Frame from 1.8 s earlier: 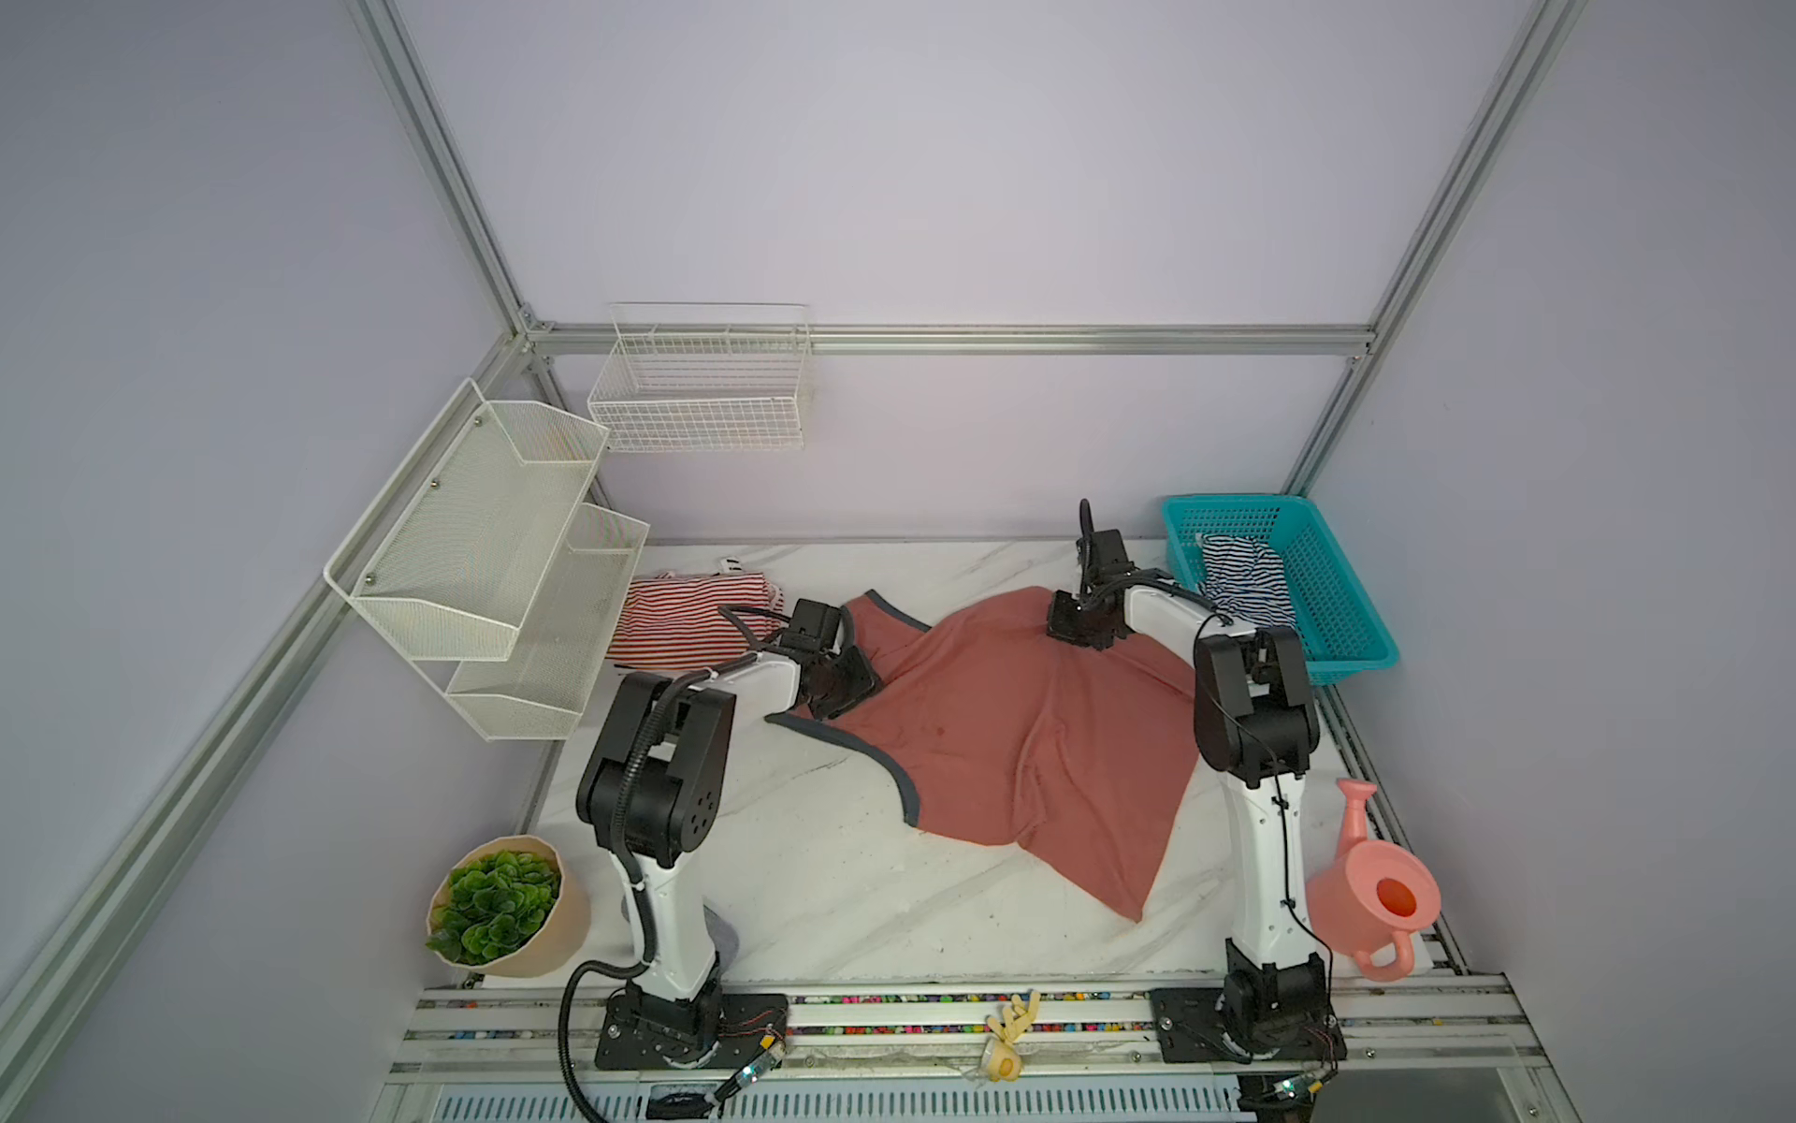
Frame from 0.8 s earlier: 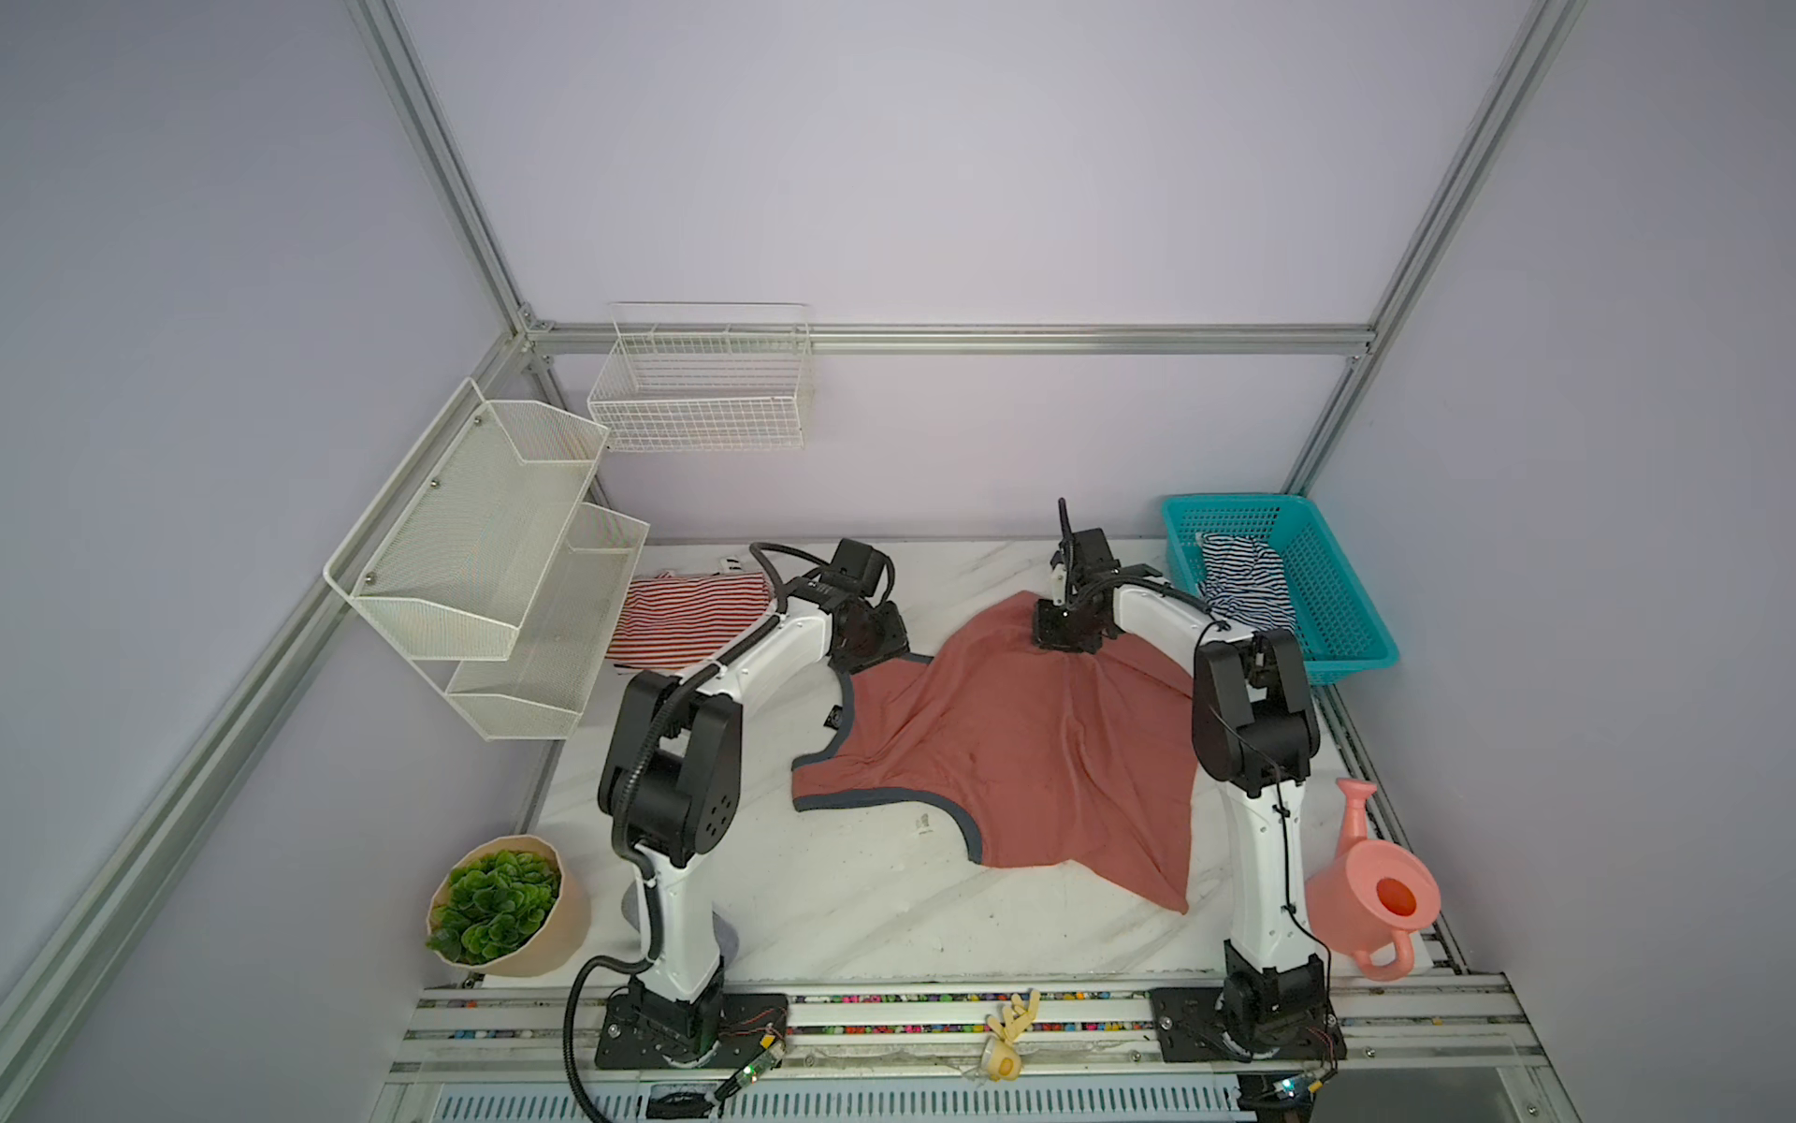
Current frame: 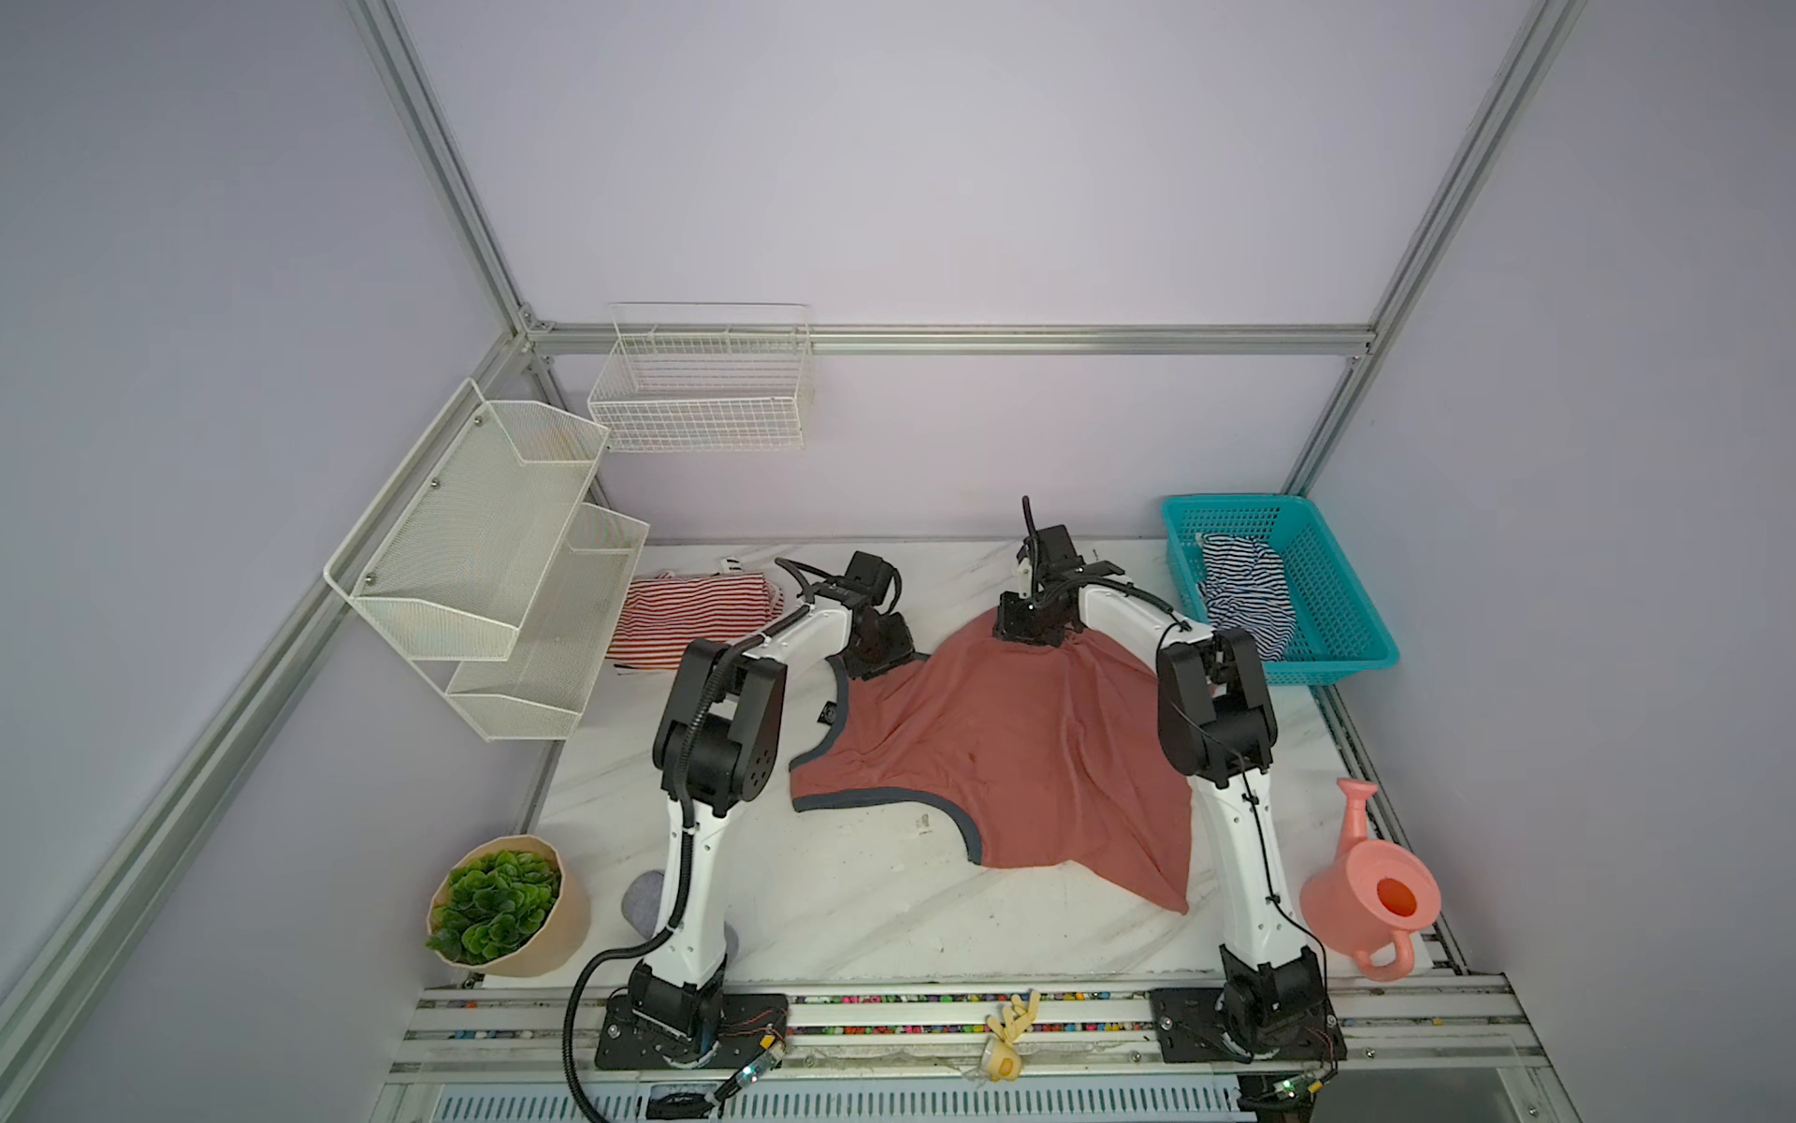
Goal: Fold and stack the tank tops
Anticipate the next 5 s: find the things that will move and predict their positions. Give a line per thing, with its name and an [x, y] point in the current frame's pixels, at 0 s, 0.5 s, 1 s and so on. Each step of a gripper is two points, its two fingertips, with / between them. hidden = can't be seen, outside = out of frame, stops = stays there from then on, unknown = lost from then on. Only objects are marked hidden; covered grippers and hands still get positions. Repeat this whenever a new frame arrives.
red tank top with gray trim: [1030, 747] [1030, 760] [1032, 784] [1029, 791] stops
robot's left gripper: [889, 667]/[909, 657] [858, 678]/[877, 666] [848, 685]/[867, 672] [824, 690]/[843, 675] [812, 712]/[836, 695] [860, 715]/[888, 701] [874, 723]/[901, 712] [872, 714]/[900, 701] stops
robot's right gripper: [991, 633]/[1005, 635] [1004, 661]/[1019, 663] [1015, 684]/[1036, 686] [1022, 694]/[1046, 694] [1017, 673]/[1041, 674] [944, 610]/[968, 610] [927, 659]/[950, 656] [940, 672]/[940, 672] [945, 655]/[948, 654] [922, 667]/[947, 662] [922, 676]/[944, 671]

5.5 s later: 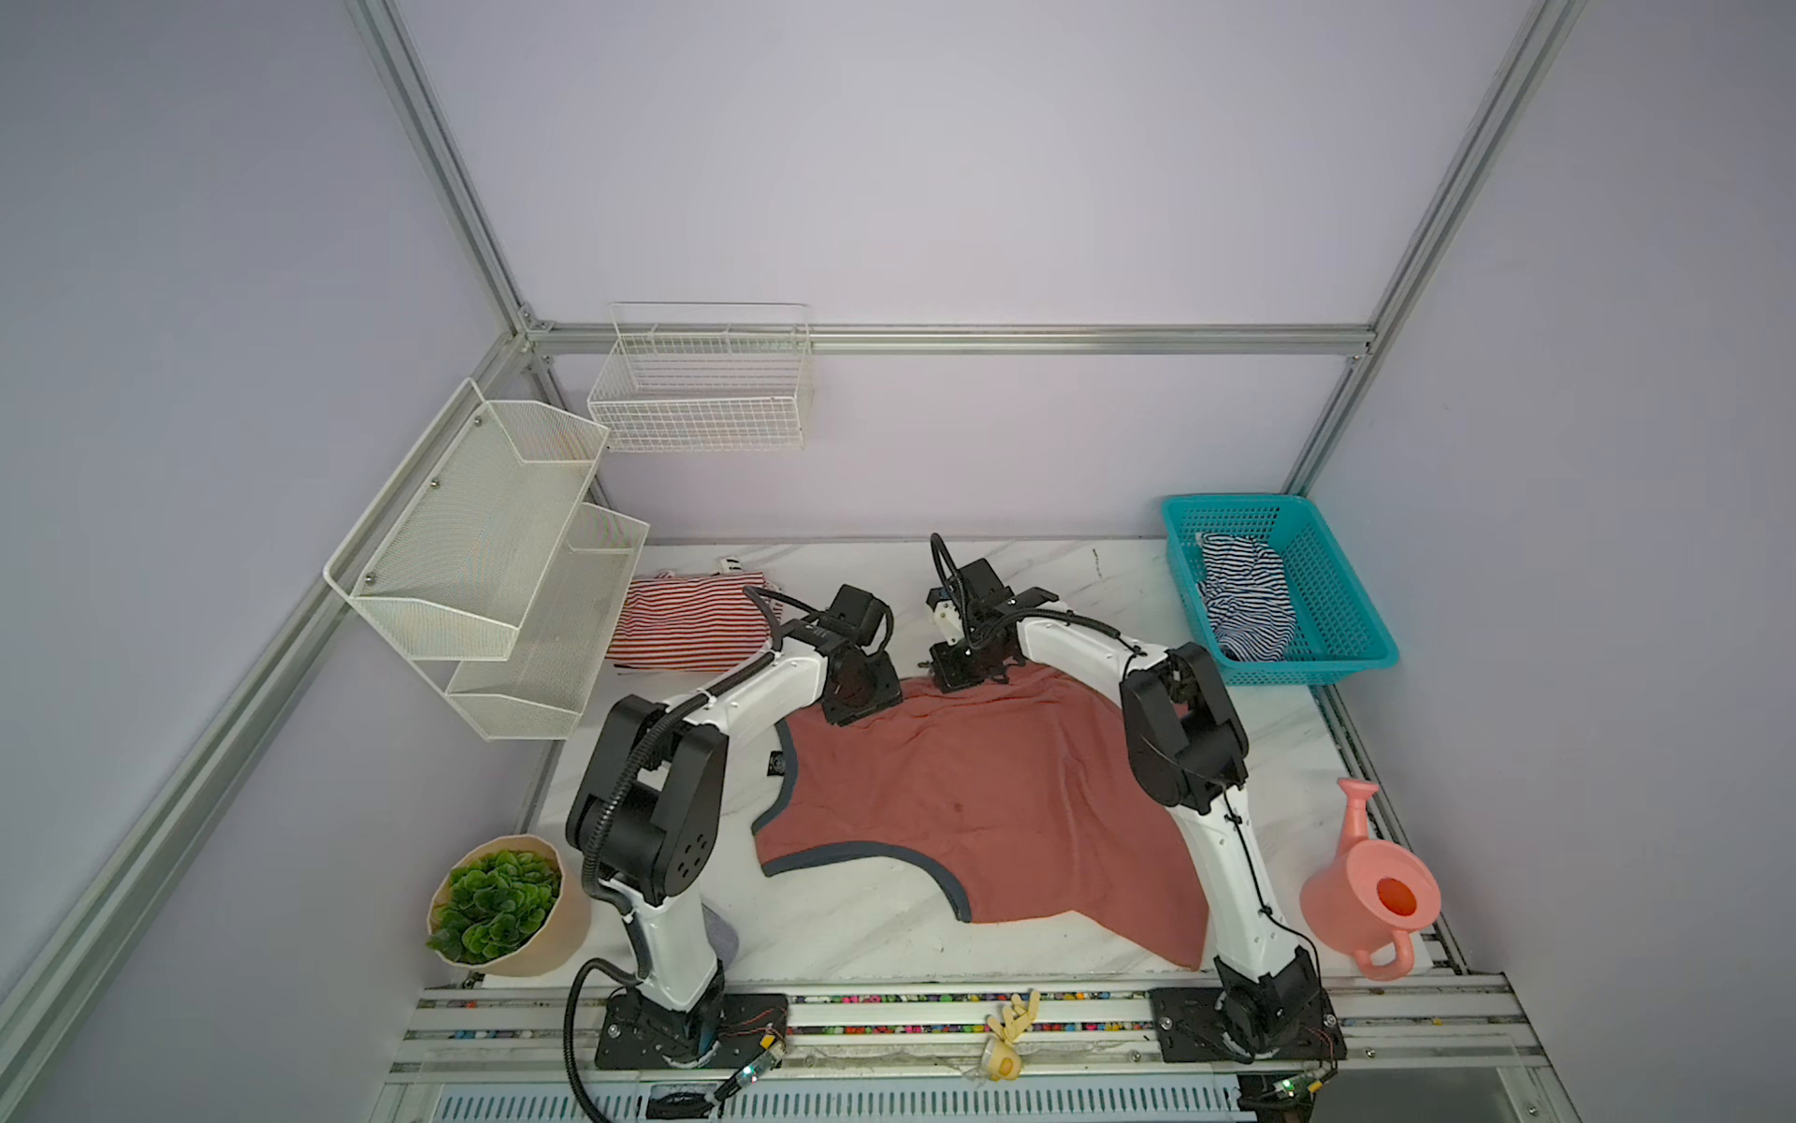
robot's left gripper: [867, 708]/[896, 696] [865, 709]/[894, 697] [863, 711]/[892, 699] [862, 723]/[891, 712] [861, 732]/[890, 722] [860, 734]/[889, 724] [860, 735]/[889, 724] [859, 736]/[888, 725] [854, 744]/[883, 733] stops
robot's right gripper: [933, 684]/[933, 683] [944, 704]/[944, 704] [942, 775]/[967, 766] [941, 713]/[965, 707] [949, 717]/[975, 714] [944, 730]/[971, 723] [946, 750]/[967, 743] [961, 747]/[962, 746] [965, 721]/[965, 721] [953, 667]/[953, 667] [966, 715]/[966, 715]

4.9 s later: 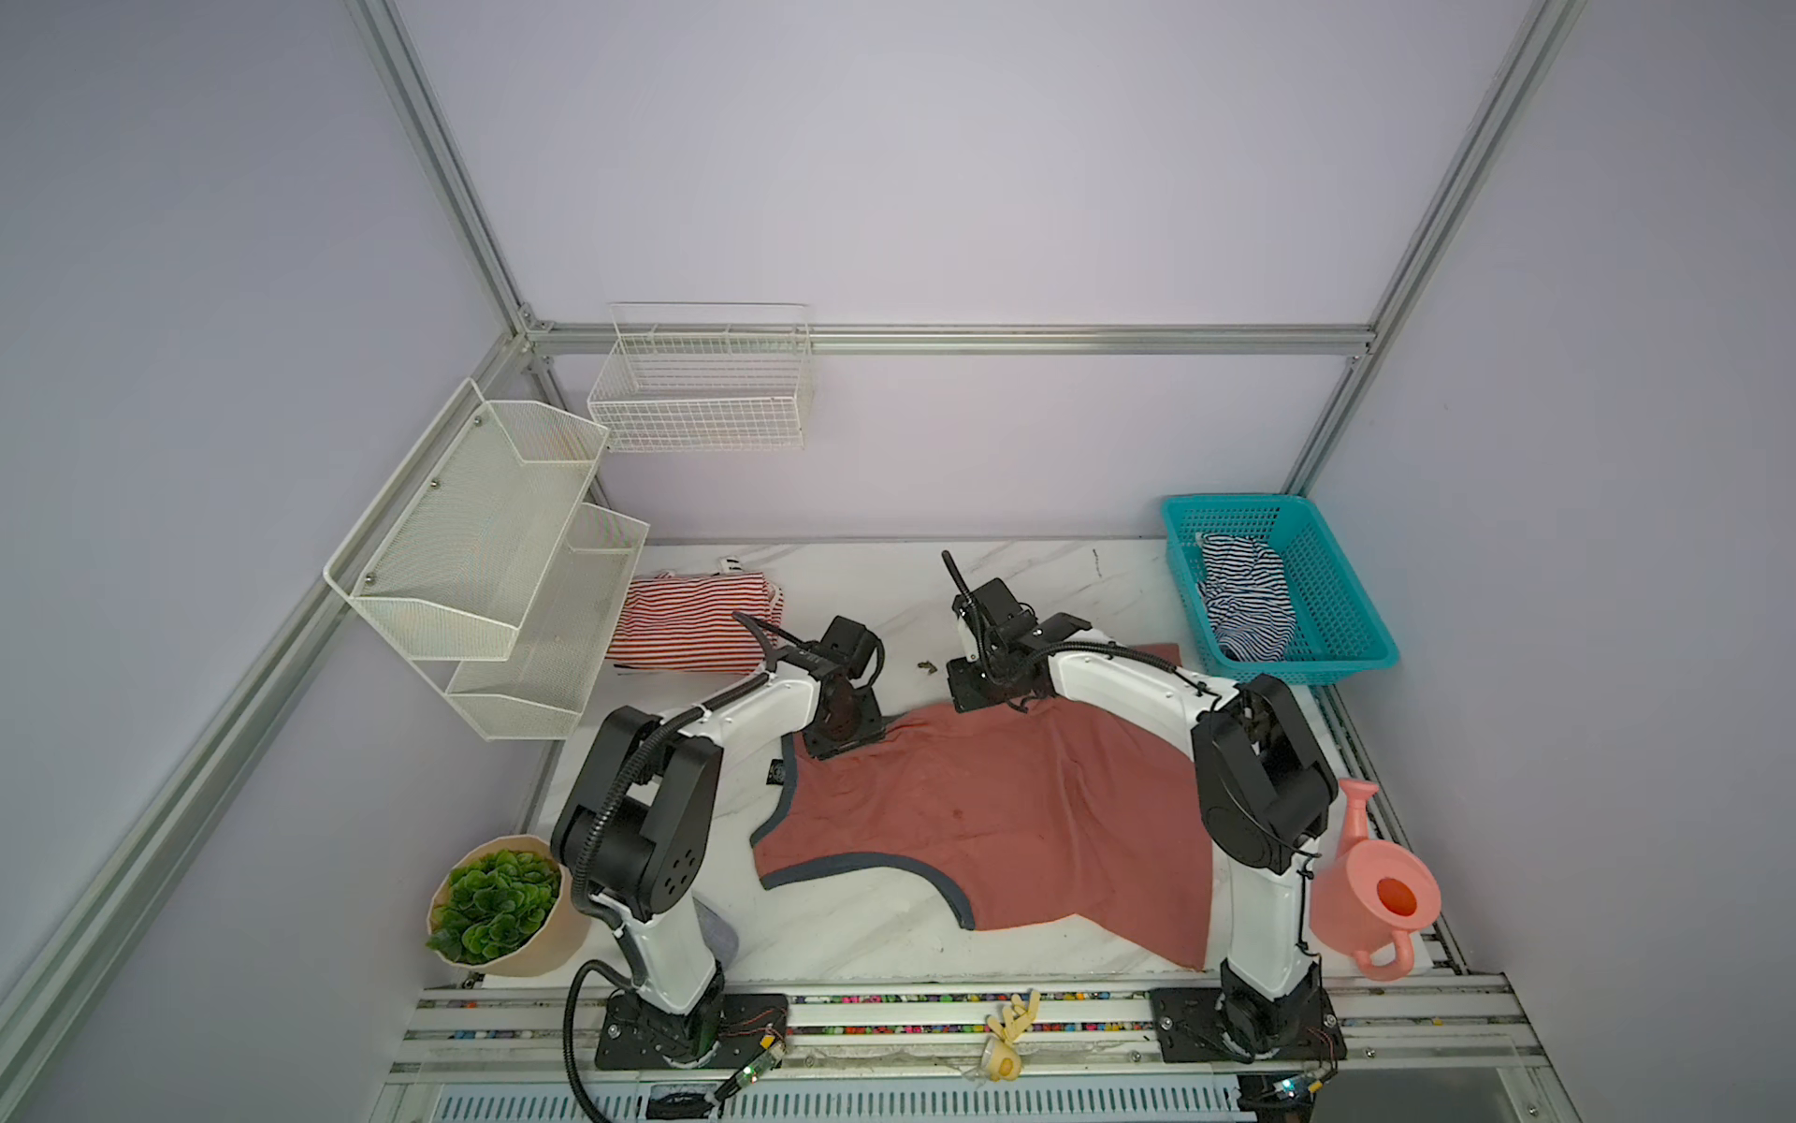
robot's right gripper: [958, 690]/[958, 690] [965, 748]/[993, 741] [940, 711]/[966, 704] [947, 758]/[974, 751] [954, 756]/[970, 752] [966, 752]/[966, 752] [964, 703]/[964, 703] [944, 612]/[944, 612] [963, 661]/[963, 661] [961, 695]/[991, 694] [954, 648]/[981, 647]

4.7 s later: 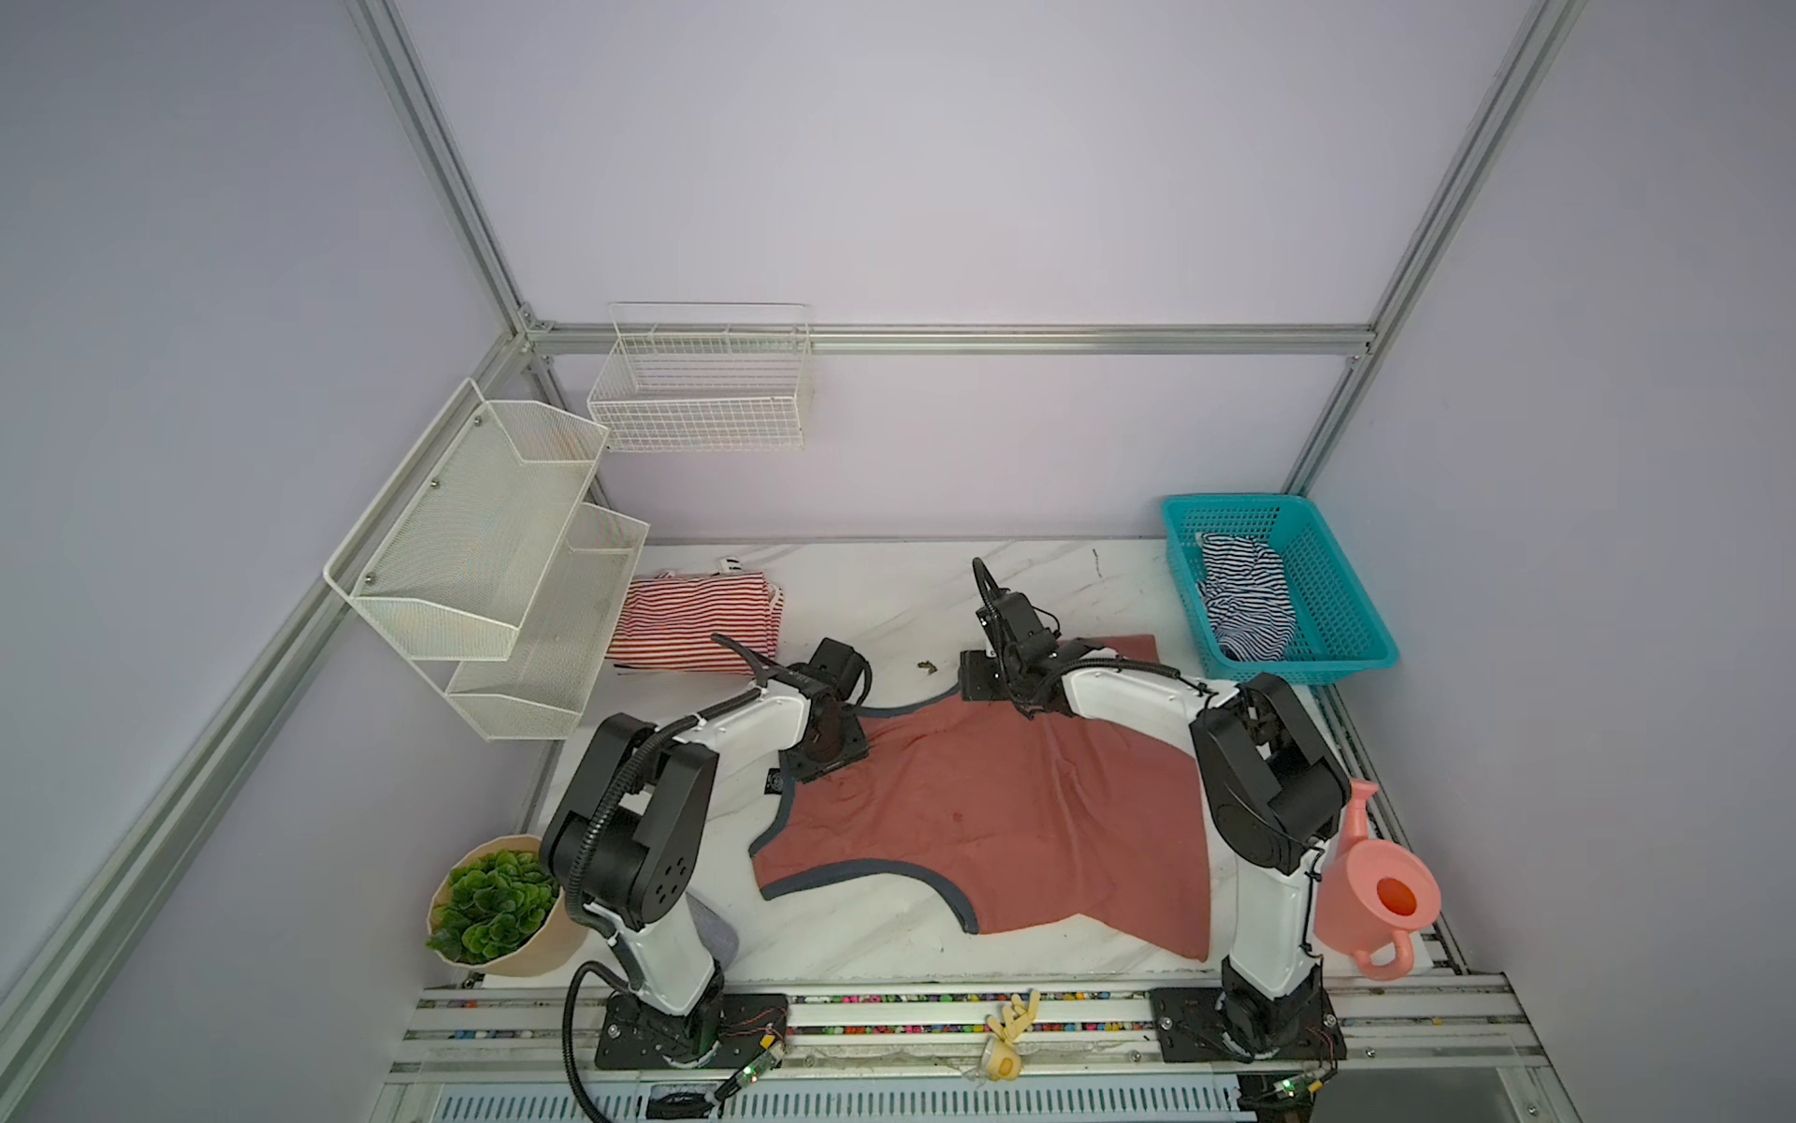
red tank top with gray trim: [1019, 797] [1016, 797] [1016, 797] [1016, 797] [1008, 788] [991, 769] [979, 755] [979, 755] [975, 754] stops
robot's left gripper: [821, 768]/[851, 755] [822, 768]/[851, 754] [822, 768]/[852, 755] [822, 768]/[851, 755] [822, 768]/[851, 755] [806, 764]/[835, 750] [796, 766]/[826, 752] [796, 766]/[825, 752] [792, 768]/[822, 754] [783, 772]/[813, 757] [763, 772]/[795, 757]
robot's right gripper: [961, 676]/[995, 675] [949, 659]/[970, 658] [959, 698]/[980, 696] [962, 694]/[963, 693] [957, 677]/[957, 677] [924, 652]/[926, 652] [908, 632]/[920, 632] [907, 645]/[911, 645] [891, 636]/[894, 636] [860, 627]/[863, 627] [860, 620]/[871, 622]

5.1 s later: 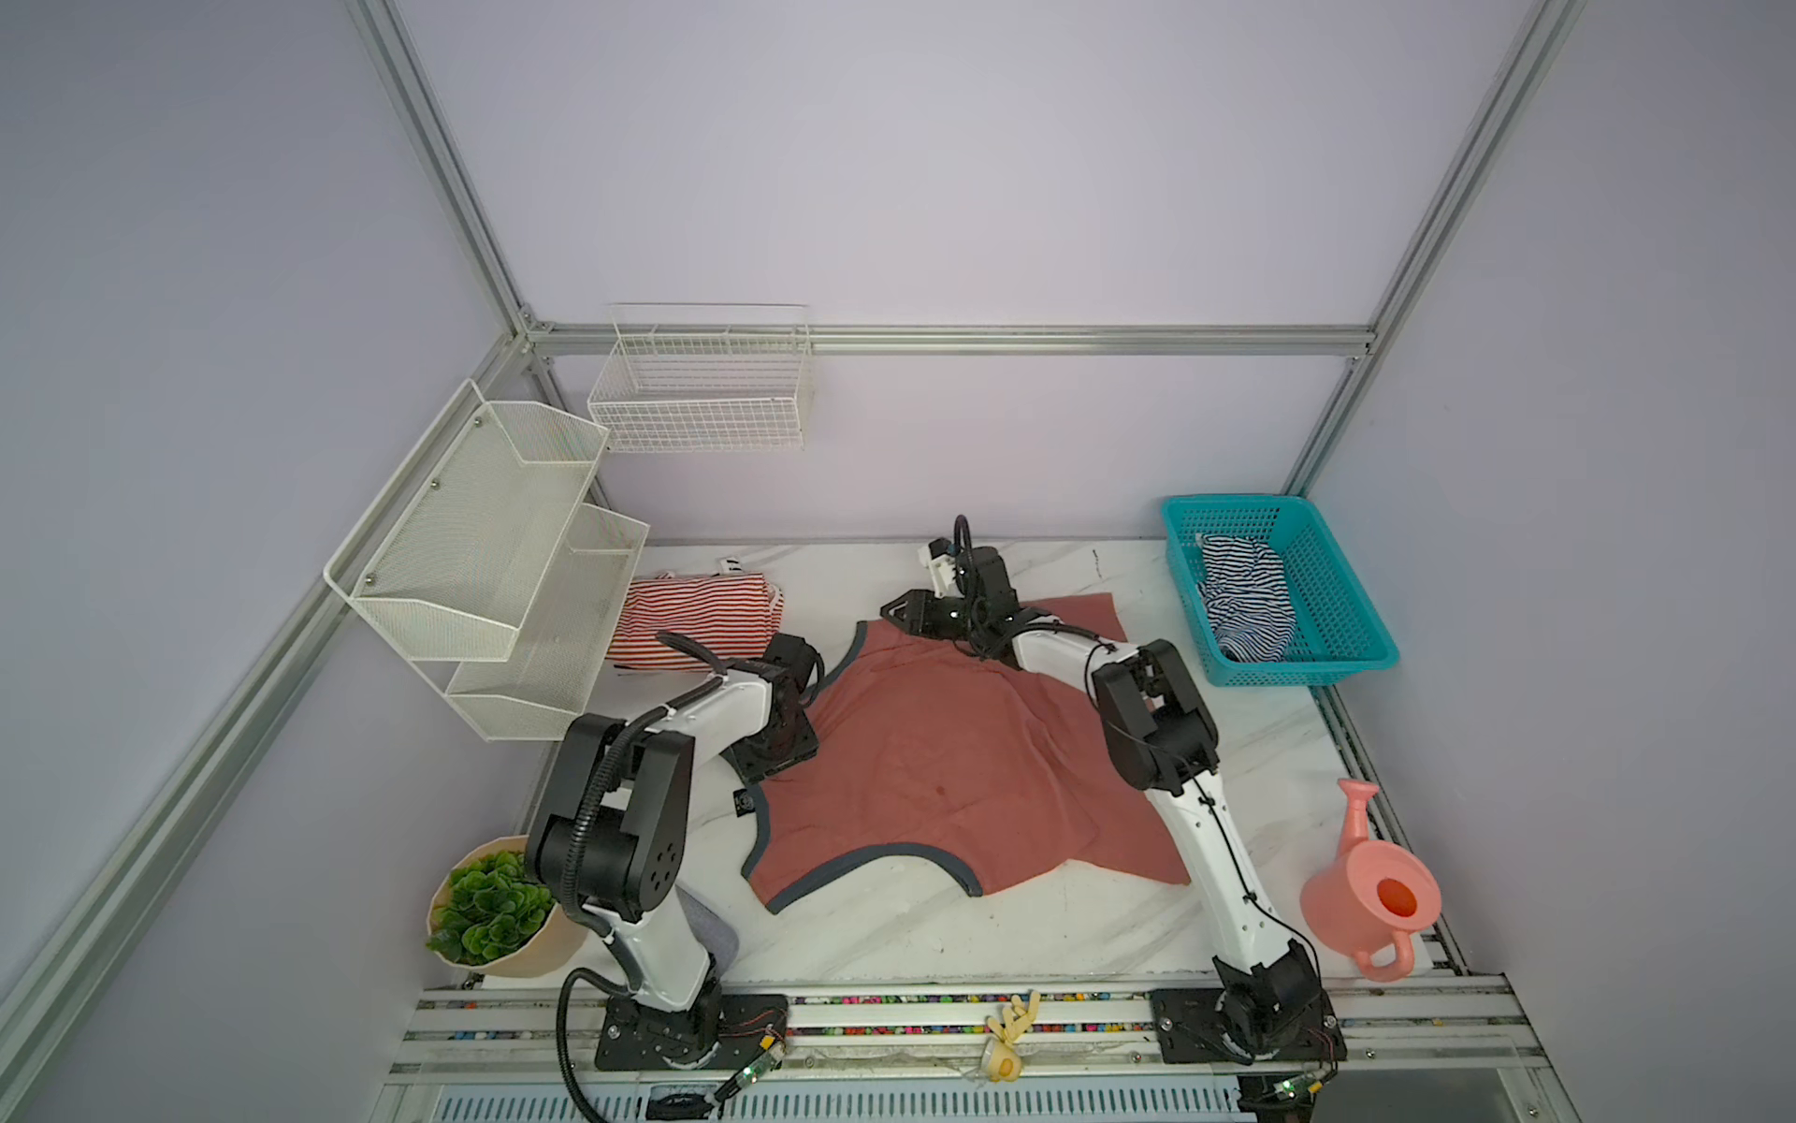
robot's left gripper: [762, 771]/[793, 757] [747, 756]/[778, 742] [718, 730]/[750, 720] [715, 716]/[747, 708] [728, 673]/[762, 662] [821, 714]/[862, 708] [869, 838]/[914, 840] [848, 875]/[895, 874] [844, 887]/[885, 885] [855, 868]/[855, 868] [834, 845]/[834, 845]
robot's right gripper: [880, 611]/[892, 614] [978, 577]/[996, 580] [1032, 609]/[1053, 614] [1052, 618]/[1071, 623] [1064, 621]/[1087, 627] [1052, 664]/[1086, 669] [1097, 798]/[1134, 806] [1121, 826]/[1158, 839] [1114, 823]/[1149, 837] [1112, 837]/[1147, 851] [1096, 863]/[1135, 880]

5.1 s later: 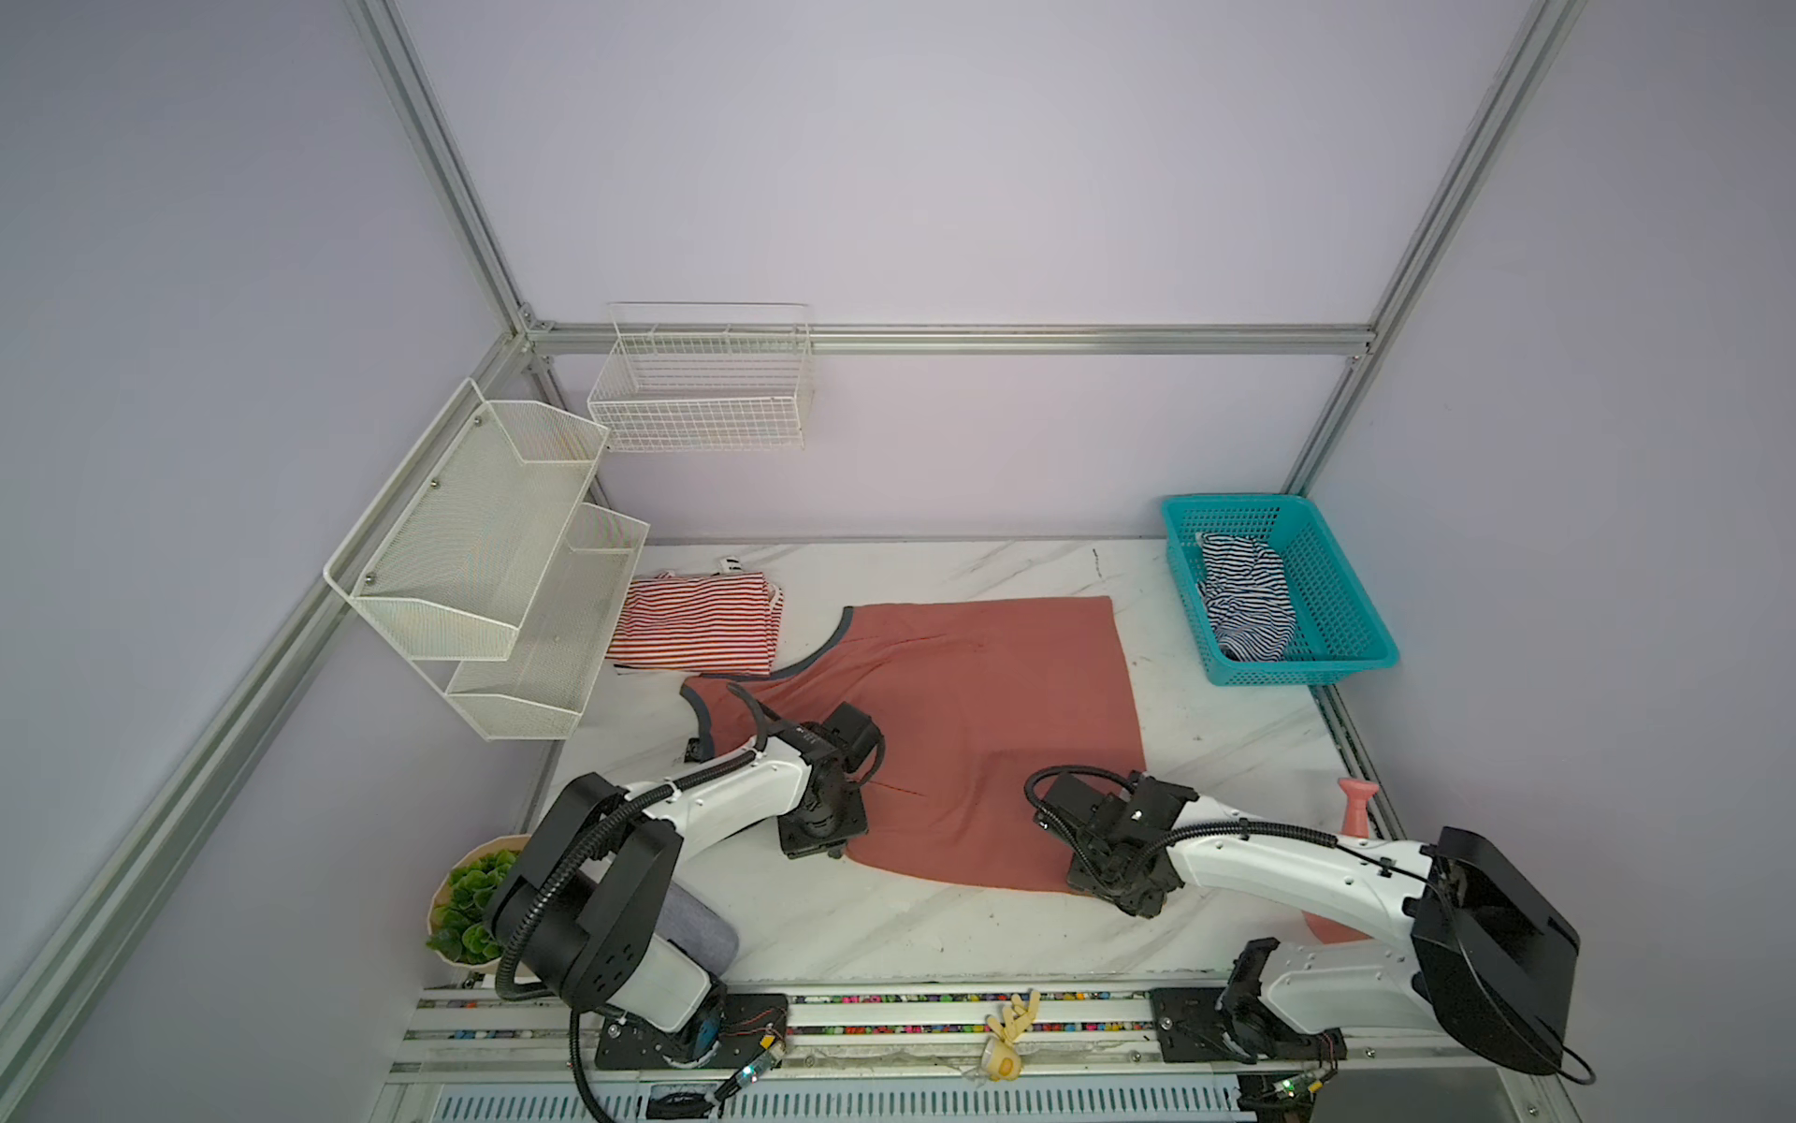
red tank top with gray trim: [937, 741] [934, 744] [934, 747] [934, 749] [933, 750] [932, 750] [932, 748] [930, 738] [923, 713] [923, 698] [923, 695]
robot's left gripper: [831, 843]/[831, 843] [813, 831]/[813, 831] [810, 829]/[810, 829] [806, 827]/[807, 827] [805, 827]/[805, 827] [799, 826]/[799, 826] [797, 826]/[797, 826] [811, 816]/[811, 816] [826, 792]/[826, 792] [845, 739]/[846, 739] [845, 721]/[845, 721]
robot's right gripper: [1090, 874]/[1130, 890] [1086, 886]/[1127, 905] [1090, 912]/[1131, 930] [1097, 908]/[1136, 929] [1105, 913]/[1141, 934] [1098, 899]/[1132, 920] [1104, 912]/[1108, 914] [1100, 856]/[1101, 856] [1145, 745]/[1146, 745] [1129, 682]/[1129, 682] [1115, 664]/[1115, 664]

